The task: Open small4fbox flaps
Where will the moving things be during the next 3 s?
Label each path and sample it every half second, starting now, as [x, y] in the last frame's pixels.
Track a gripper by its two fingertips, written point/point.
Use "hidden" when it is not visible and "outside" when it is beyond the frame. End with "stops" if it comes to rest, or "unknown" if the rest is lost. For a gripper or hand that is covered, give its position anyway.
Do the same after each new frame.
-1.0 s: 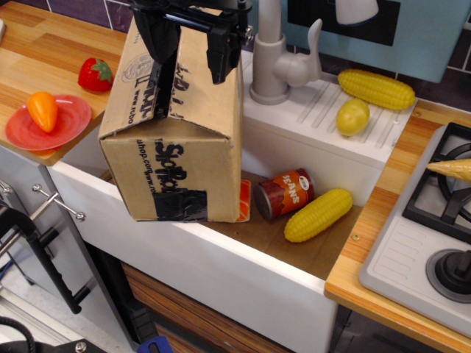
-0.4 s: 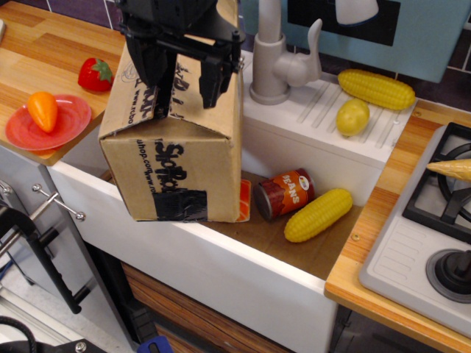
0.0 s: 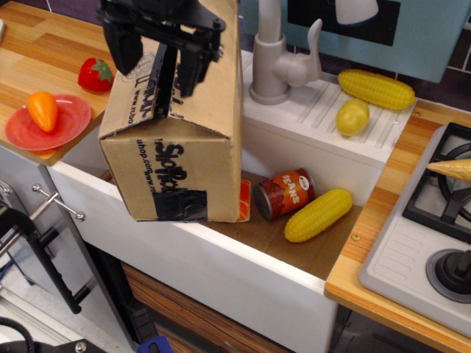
cardboard box: [177, 119] [177, 119] [177, 119] [176, 119] [171, 117] [165, 113] [155, 110]
black robot gripper: [126, 74]/[185, 96] [124, 89]/[180, 111] [119, 101]/[175, 122] [102, 109]/[159, 132] [85, 101]/[142, 128] [44, 75]/[97, 104] [18, 84]/[69, 112]

